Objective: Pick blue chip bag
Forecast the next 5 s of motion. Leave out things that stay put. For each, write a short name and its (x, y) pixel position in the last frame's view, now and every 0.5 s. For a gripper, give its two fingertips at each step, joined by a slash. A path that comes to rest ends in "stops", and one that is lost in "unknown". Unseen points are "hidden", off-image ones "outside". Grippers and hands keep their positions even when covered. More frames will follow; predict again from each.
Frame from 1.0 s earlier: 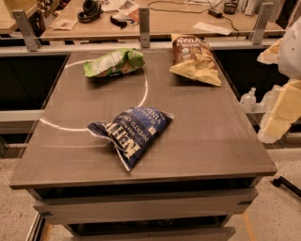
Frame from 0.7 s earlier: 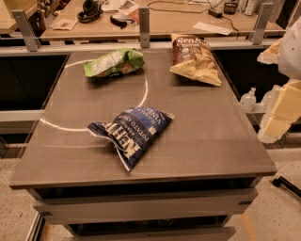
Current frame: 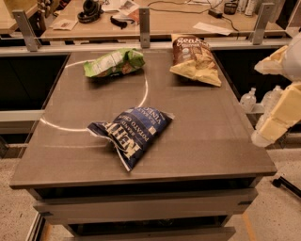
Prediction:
robot gripper with yellow fingers: (256, 68)/(257, 143) (229, 74)/(234, 156) (198, 84)/(206, 173) (180, 82)/(184, 168) (171, 80)/(174, 164) (163, 76)/(166, 160) (150, 79)/(156, 158) (141, 85)/(149, 160) (134, 89)/(141, 161) (125, 102)/(129, 153) (120, 112)/(125, 149)

